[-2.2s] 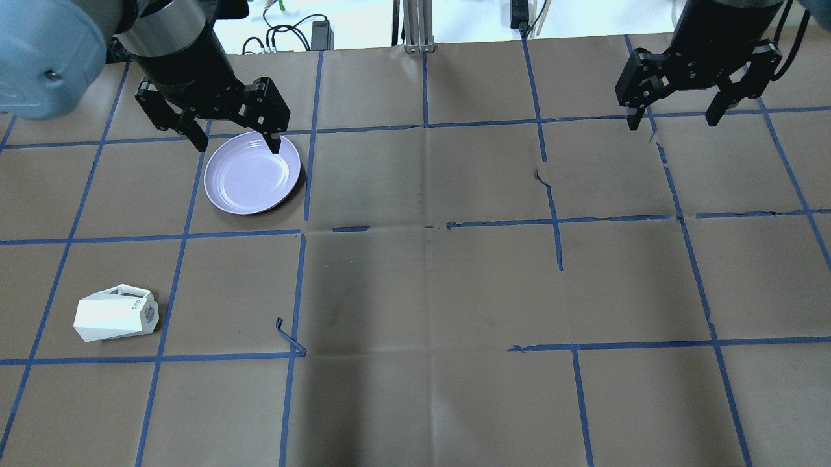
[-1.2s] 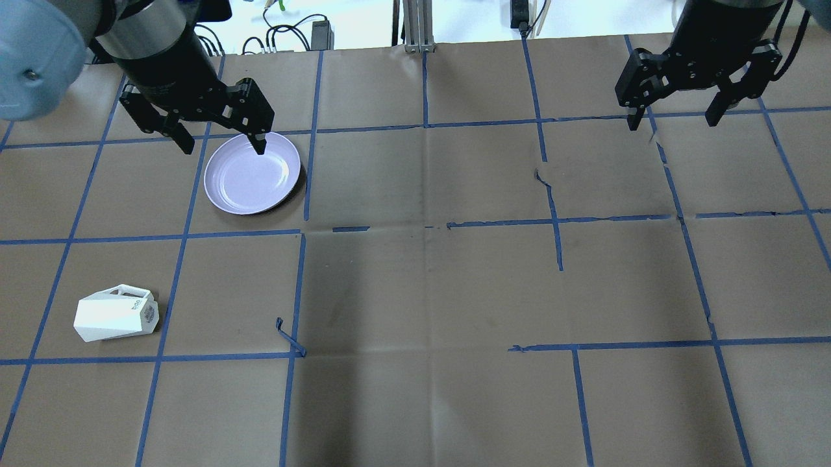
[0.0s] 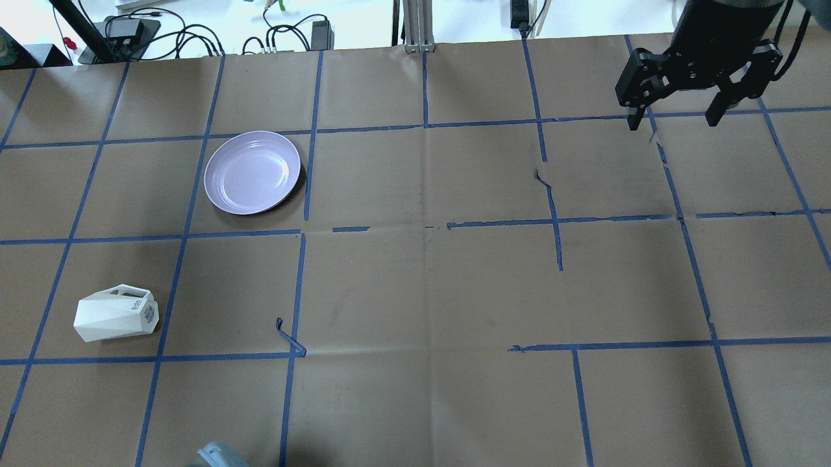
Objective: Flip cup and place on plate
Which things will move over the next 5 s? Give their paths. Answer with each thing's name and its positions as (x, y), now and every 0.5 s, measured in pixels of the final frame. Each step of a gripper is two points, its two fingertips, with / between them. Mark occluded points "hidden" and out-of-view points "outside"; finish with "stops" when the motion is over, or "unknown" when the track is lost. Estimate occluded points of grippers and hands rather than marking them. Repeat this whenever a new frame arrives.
white faceted cup: (116, 314) (116, 314) (116, 314) (116, 314) (116, 314) (116, 314) (116, 314) (116, 314) (115, 313) (110, 307) (69, 278)
robot's left gripper: outside outside outside/(7, 275) (39, 289)/(43, 290) (64, 303)/(57, 297) (88, 308)/(72, 297) (98, 313)/(75, 298) (99, 311)/(75, 297) (98, 306)/(91, 302) (88, 300)/(86, 299) (44, 270)/(43, 269)

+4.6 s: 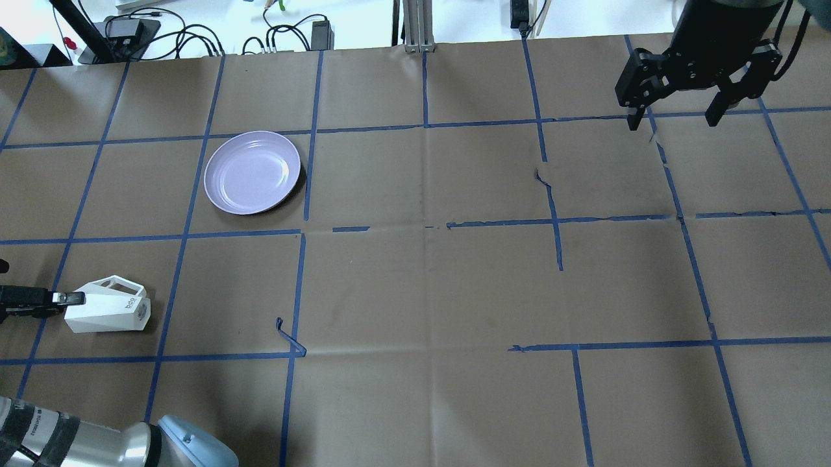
white faceted cup: (108, 306) (56, 268) (67, 213) (139, 156) (202, 115) (222, 131) (242, 154) (244, 165) stops
robot's left gripper: (79, 296)/(77, 295) (38, 255)/(37, 253) (73, 179)/(75, 178) (175, 123)/(179, 124) (223, 94)/(226, 95) (247, 114)/(250, 115) (262, 152)/(265, 153) (257, 154)/(264, 156) (221, 133)/(262, 146) (198, 123)/(252, 137) (216, 131)/(279, 145)

